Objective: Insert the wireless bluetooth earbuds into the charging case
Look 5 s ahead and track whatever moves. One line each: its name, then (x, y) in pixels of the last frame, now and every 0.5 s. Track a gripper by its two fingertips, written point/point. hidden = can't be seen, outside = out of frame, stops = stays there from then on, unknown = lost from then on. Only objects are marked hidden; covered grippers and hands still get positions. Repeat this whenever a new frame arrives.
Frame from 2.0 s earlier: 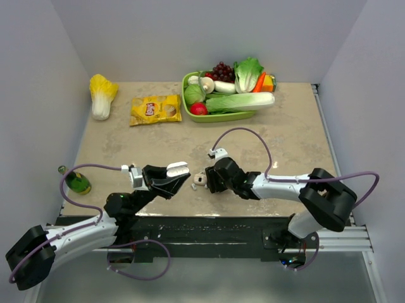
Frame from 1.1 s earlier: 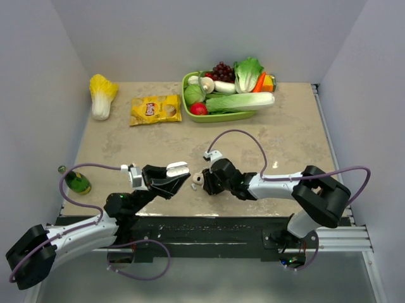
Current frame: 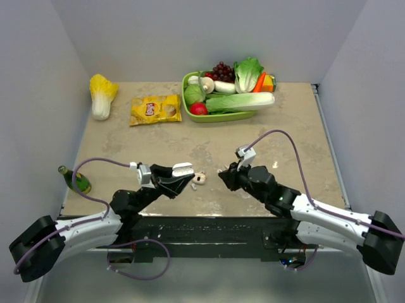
white charging case: (183, 169) (189, 169) (201, 170) (204, 173) (202, 171) (203, 168) (203, 166) stops
first white earbud: (220, 171) (225, 163) (213, 175) (210, 175) (210, 173) (210, 170) (211, 168) (210, 169) stops
robot's left gripper: (191, 168)/(194, 173) (195, 169)/(198, 174) (209, 173)/(210, 178) (213, 178)/(212, 183) (210, 175)/(209, 182) (212, 170)/(211, 177) stops
robot's right gripper: (219, 173)/(221, 172) (224, 165)/(225, 163) (213, 177)/(214, 175) (211, 176)/(212, 174) (210, 172)/(211, 170) (208, 169)/(209, 166) (212, 169)/(213, 167) (208, 172)/(210, 169) (208, 169)/(209, 167) stops

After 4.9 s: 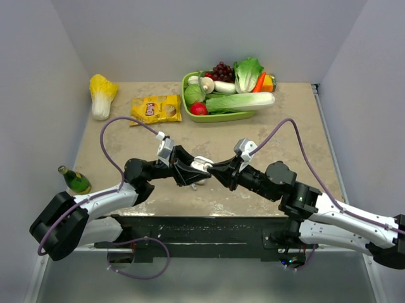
white charging case: (202, 164) (202, 165) (202, 165) (202, 165) (201, 165) (199, 167) (187, 176) (178, 179) stops
first white earbud: (208, 166) (207, 166) (207, 167) (207, 167) (206, 168) (203, 172) (193, 179) (183, 181) stops
robot's left gripper: (212, 168)/(211, 175) (212, 168)/(211, 175) (212, 168)/(211, 175) (212, 168)/(211, 175) (212, 168)/(211, 174) (209, 170)/(209, 176) (197, 176)/(197, 183) (187, 177)/(188, 184) stops
robot's right gripper: (208, 168)/(209, 166) (206, 168)/(208, 165) (207, 169)/(209, 167) (207, 170)/(209, 166) (206, 171)/(211, 164) (231, 161)/(241, 154) (218, 173)/(227, 169) (205, 193)/(207, 192) (191, 189)/(198, 185) stops

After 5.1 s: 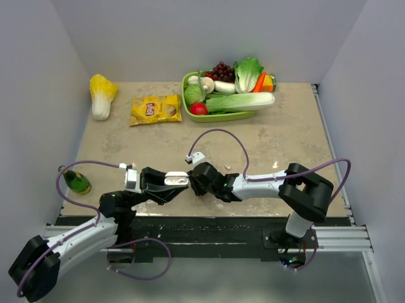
white charging case: (177, 179) (177, 179) (177, 177) (183, 163) (190, 148) (194, 141) (198, 142) (201, 144) (203, 141) (201, 141) (200, 144)
second white earbud: hidden hidden hidden hidden (215, 148) (216, 148) (216, 146) (214, 144) (210, 142) (206, 146) (204, 148)
robot's left gripper: (187, 177)/(188, 184) (187, 176)/(188, 184) (187, 175)/(188, 182) (182, 147)/(186, 154) (193, 139)/(199, 143) (192, 137)/(198, 140) (196, 134)/(202, 138) (204, 140)/(209, 146) (204, 136)/(209, 141) (204, 135)/(210, 141) (203, 139)/(208, 144)
robot's right gripper: (192, 186)/(196, 184) (194, 185)/(195, 184) (196, 183)/(196, 183) (218, 163)/(219, 162) (220, 148)/(220, 148) (218, 147)/(218, 147) (220, 146)/(220, 146) (213, 141)/(213, 141) (213, 141)/(213, 141) (209, 146)/(209, 146) (206, 148)/(207, 148)

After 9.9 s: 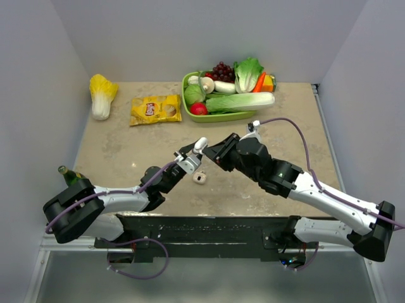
white charging case: (201, 145) (200, 146) (199, 146) (198, 146) (197, 146) (196, 145) (189, 146) (186, 148) (196, 166) (202, 182) (202, 187)
first white earbud: hidden hidden hidden hidden hidden hidden hidden (191, 148) (201, 167) (206, 185) (205, 189)
second white earbud: (200, 150) (199, 151) (198, 151) (197, 150) (197, 150) (196, 148) (187, 148) (183, 150) (193, 166) (199, 182) (199, 186)
robot's left gripper: (202, 139)/(207, 144) (201, 140)/(207, 145) (201, 140)/(207, 145) (201, 140)/(206, 146) (201, 140)/(206, 146) (200, 140)/(205, 145) (189, 141)/(195, 144) (193, 147)/(196, 150) (206, 169)/(207, 172) (211, 190)/(211, 194) (212, 193)/(212, 198)
robot's right gripper: (204, 150)/(207, 153) (203, 152)/(204, 153) (201, 150)/(202, 150) (201, 148)/(202, 148) (202, 147)/(205, 149) (203, 146)/(206, 148) (221, 137)/(226, 137) (227, 136)/(233, 135) (226, 151)/(232, 148) (219, 173)/(219, 173) (210, 189)/(210, 188)

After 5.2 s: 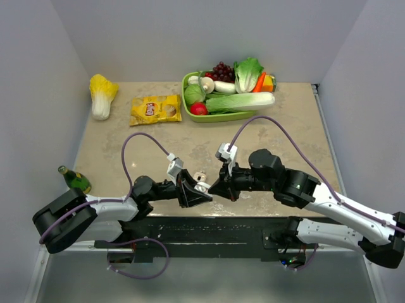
white charging case: (202, 188) (202, 189) (201, 190) (202, 193) (201, 193) (201, 193) (201, 193) (201, 193) (201, 194) (202, 195) (202, 198)
robot's left gripper: (212, 193)/(212, 198) (212, 195)/(212, 200) (210, 196)/(210, 202) (211, 198)/(210, 203) (211, 199)/(211, 205) stops
robot's right gripper: (209, 190)/(209, 190) (208, 190)/(208, 189) (209, 189)/(210, 186) (206, 205)/(207, 198) (203, 198)/(206, 190) (201, 196)/(203, 190) (200, 199)/(202, 192) (201, 200)/(203, 194) (201, 196)/(203, 192) stops

